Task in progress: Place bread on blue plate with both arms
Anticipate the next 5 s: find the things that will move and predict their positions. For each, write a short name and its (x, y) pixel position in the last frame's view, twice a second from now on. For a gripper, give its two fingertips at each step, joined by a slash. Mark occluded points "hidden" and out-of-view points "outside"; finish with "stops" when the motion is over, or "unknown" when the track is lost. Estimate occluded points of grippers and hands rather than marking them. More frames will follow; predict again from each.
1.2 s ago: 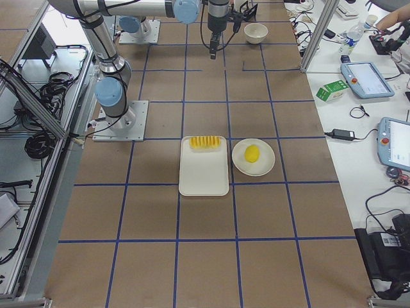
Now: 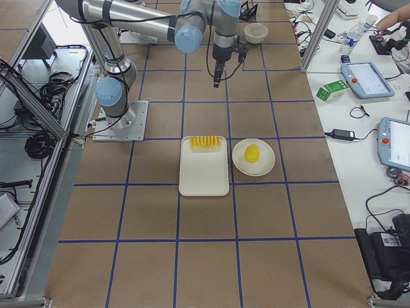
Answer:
yellow ridged bread: (205, 142) (205, 142) (205, 142) (205, 142) (206, 138) (208, 135) (210, 128) (217, 108) (217, 93) (216, 77) (215, 64)
robot gripper: (216, 88)/(217, 84) (214, 107)/(215, 103) (213, 127)/(213, 121) (211, 146)/(211, 140) (212, 143)/(213, 137) (214, 138)/(215, 133) (217, 131)/(217, 126) (224, 110)/(225, 106) (223, 94)/(224, 90) (222, 79)/(223, 74) (221, 65)/(221, 61)

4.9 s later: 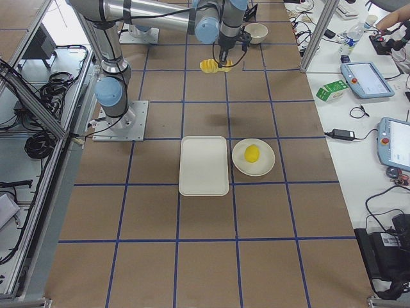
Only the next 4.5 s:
yellow ridged bread: (216, 65) (213, 59) (215, 55) (217, 58) (219, 62) (220, 66) (220, 68) stops
blue plate: hidden (222, 35) (223, 54) (223, 62) (223, 66) stops
robot gripper: (222, 67)/(222, 63) (218, 60)/(219, 56) (220, 56)/(221, 53) (222, 59)/(223, 55) (224, 64)/(224, 60) (225, 65)/(225, 61) (224, 65)/(224, 61) (223, 65)/(224, 61) (218, 61)/(218, 58) (212, 58)/(213, 55)

